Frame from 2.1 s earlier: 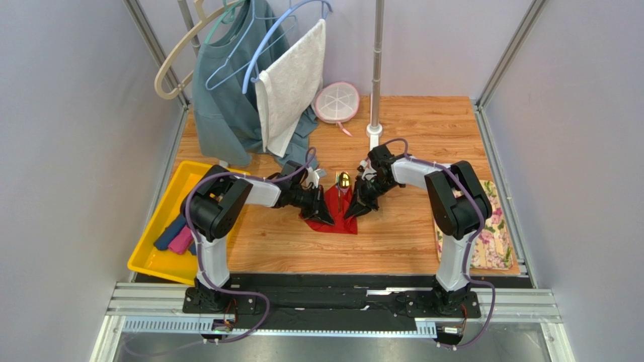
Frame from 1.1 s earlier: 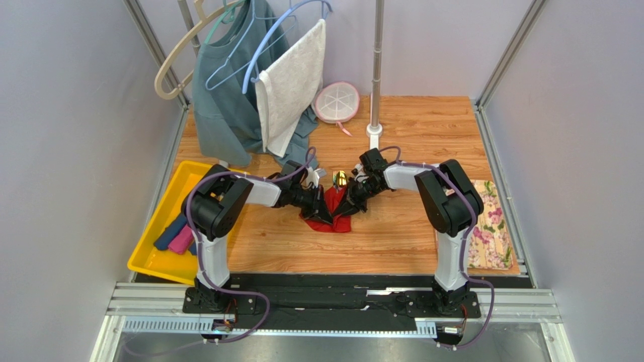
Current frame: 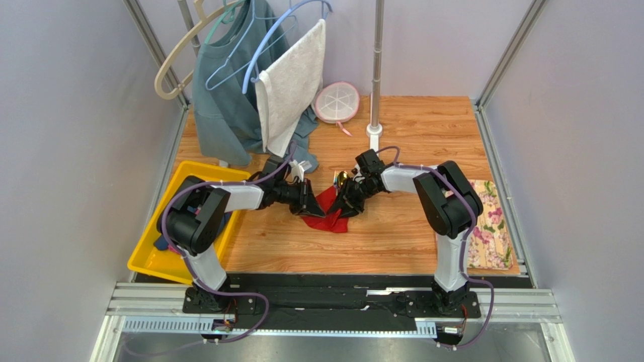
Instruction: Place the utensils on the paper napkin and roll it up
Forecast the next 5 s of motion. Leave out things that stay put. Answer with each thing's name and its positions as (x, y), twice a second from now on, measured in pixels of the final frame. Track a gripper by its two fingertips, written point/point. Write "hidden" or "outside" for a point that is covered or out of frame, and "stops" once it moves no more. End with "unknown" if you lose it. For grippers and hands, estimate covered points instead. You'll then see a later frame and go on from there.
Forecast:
red paper napkin: (327, 211) (330, 214) (331, 215) (332, 216) (333, 216) (334, 217) (336, 217) stops
robot's left gripper: (324, 215)/(325, 215) (319, 211)/(322, 210) (324, 210)/(325, 210) (337, 208)/(339, 219) (344, 213)/(336, 228) (341, 219)/(331, 227) (338, 218)/(330, 222) (335, 217)/(330, 220) (334, 220)/(326, 225) (331, 226)/(321, 234) (330, 229)/(322, 236)
robot's right gripper: (328, 213)/(334, 218) (319, 203)/(337, 221) (319, 204)/(338, 222) (318, 206)/(338, 223) stops

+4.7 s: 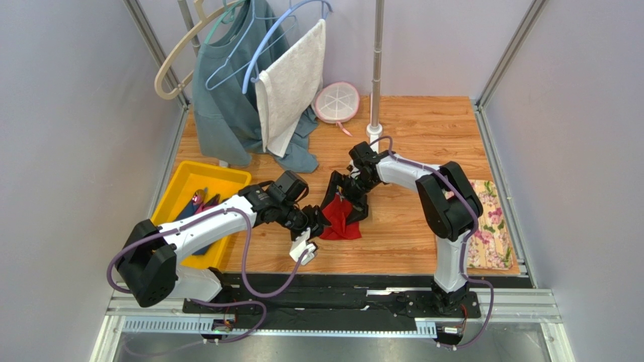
robot's left gripper: (331, 227)/(321, 235) (326, 233)/(318, 241) (324, 236)/(318, 243) (334, 227)/(332, 232) (337, 227)/(335, 230) (334, 230)/(334, 230) (334, 231)/(334, 231) (334, 231)/(334, 231) (334, 231)/(334, 231) (329, 195)/(329, 206) (301, 173)/(318, 183)
robot's right gripper: (320, 210)/(343, 224) (317, 211)/(340, 222) (314, 215)/(338, 223) (314, 216)/(337, 225) (313, 216)/(336, 225) (311, 194)/(331, 204) (328, 202)/(328, 202) (338, 210)/(338, 210) stops

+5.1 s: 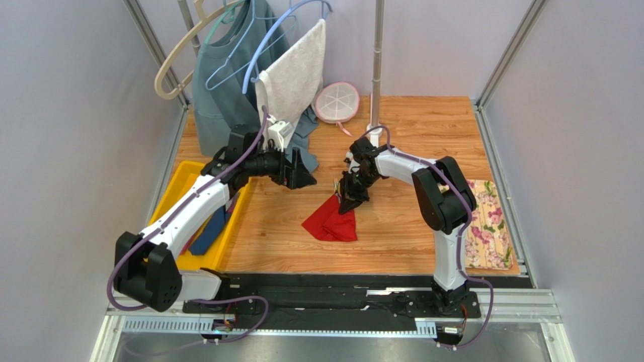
robot's left gripper: (302, 175)/(317, 182) (335, 212)/(335, 212) (339, 222)/(339, 222) (337, 217)/(337, 217) (337, 217)/(337, 217) (336, 216)/(336, 216) (336, 215)/(336, 215) (336, 215)/(336, 215) (333, 213)/(333, 213) (330, 218)/(330, 218) (330, 218)/(330, 218)
robot's right gripper: (341, 213)/(341, 213) (340, 213)/(340, 213) (340, 211)/(340, 211) (342, 209)/(344, 209) (340, 228)/(340, 228) (341, 220)/(343, 221) (337, 198)/(337, 198) (335, 204)/(335, 204) (334, 204)/(334, 204) (331, 200)/(332, 201) (335, 218)/(336, 219)

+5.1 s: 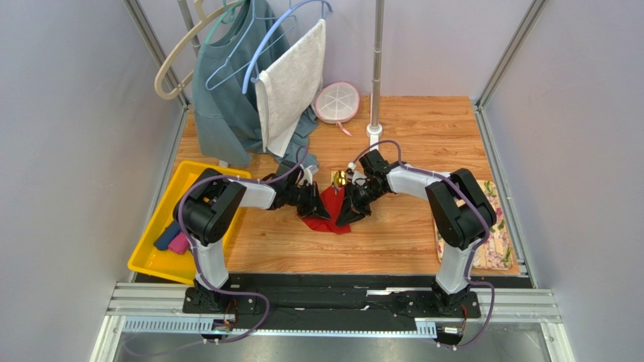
robot's left gripper: (330, 218)/(330, 218) (331, 218)/(331, 218) (331, 218)/(331, 218) (331, 217)/(331, 217) (331, 217)/(331, 217) (331, 217)/(331, 217) (331, 216)/(331, 216) (336, 217)/(336, 217) (336, 215)/(336, 215) (335, 215)/(335, 215) (305, 200)/(319, 196)
robot's right gripper: (336, 224)/(338, 224) (338, 228)/(339, 229) (339, 221)/(341, 222) (334, 220)/(346, 226) (335, 198)/(335, 198) stops

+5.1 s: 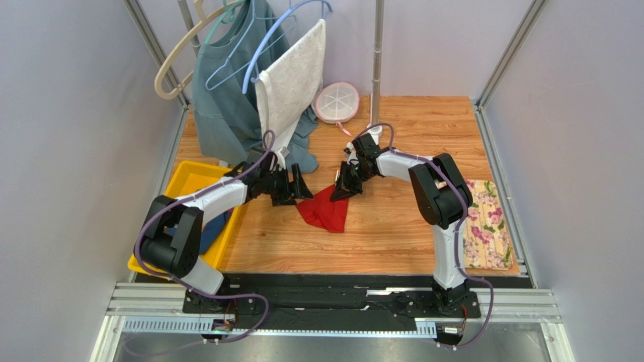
robot's left gripper: (297, 203)/(314, 198) (306, 208)/(321, 202) (326, 200)/(338, 195) (320, 208)/(330, 204) (316, 213)/(327, 204) (316, 213)/(326, 200) (320, 198)/(327, 190) (316, 205)/(322, 202) (328, 203)/(328, 203) (334, 208)/(334, 208) (331, 210)/(331, 210)

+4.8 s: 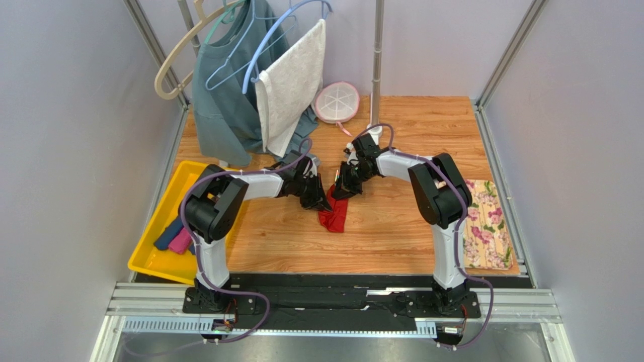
robot's left gripper: (331, 210)/(331, 210) (331, 210)/(331, 210) (331, 210)/(331, 210) (332, 210)/(332, 210) (339, 207)/(339, 207) (348, 208)/(348, 208) (348, 213)/(348, 213) stops
robot's right gripper: (331, 200)/(331, 200) (336, 191)/(338, 191) (338, 200)/(338, 200) (338, 201)/(338, 201) (339, 201)/(339, 201) (338, 201)/(338, 201) (339, 202)/(339, 202) (349, 188)/(350, 189) (349, 192)/(354, 195) (346, 196)/(353, 200) (344, 196)/(352, 201)

